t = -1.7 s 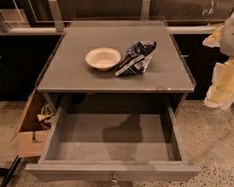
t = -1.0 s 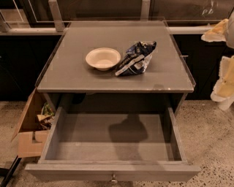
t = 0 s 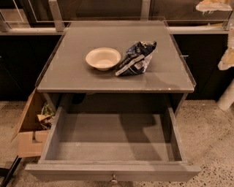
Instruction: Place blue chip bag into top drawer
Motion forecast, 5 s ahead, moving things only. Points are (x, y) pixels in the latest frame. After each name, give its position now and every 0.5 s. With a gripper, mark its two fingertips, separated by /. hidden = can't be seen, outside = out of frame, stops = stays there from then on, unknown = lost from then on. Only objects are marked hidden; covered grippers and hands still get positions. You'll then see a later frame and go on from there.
robot gripper with yellow fingers: (197, 8)/(220, 68) (183, 7)/(202, 62) (168, 7)/(184, 56) (168, 7)/(182, 55) (166, 5)/(178, 52) (159, 10)/(171, 53) (150, 16)/(163, 55) (145, 20)/(157, 57) (139, 22)/(151, 58) (134, 27)/(146, 61) (132, 32)/(143, 63)

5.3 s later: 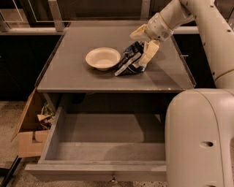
blue chip bag: (135, 59) (134, 58) (132, 57) (132, 54) (134, 47) (140, 47) (149, 50) (153, 54) (156, 58) (153, 59) (150, 71)
white bowl: (103, 59) (101, 58) (100, 57) stops
robot gripper with yellow fingers: (131, 36)/(141, 64) (131, 40)/(139, 60) (131, 44)/(136, 56) (131, 43)/(135, 50) (133, 35)/(137, 43) (141, 34)/(146, 43) (152, 35)/(156, 46) (158, 39)/(160, 52) (163, 43)/(164, 58) (161, 43)/(161, 59) (159, 57)/(159, 73)

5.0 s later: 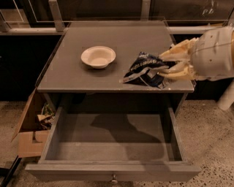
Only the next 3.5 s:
blue chip bag: (150, 71) (154, 91) (155, 110) (144, 118) (132, 126) (129, 127) (126, 129) (125, 128)
robot gripper with yellow fingers: (159, 57)/(159, 73) (162, 80)/(161, 94) (164, 100)/(162, 114) (151, 108)/(150, 120) (138, 116)/(137, 126) (135, 117)/(135, 127) (132, 118)/(132, 129) (132, 117)/(131, 128)

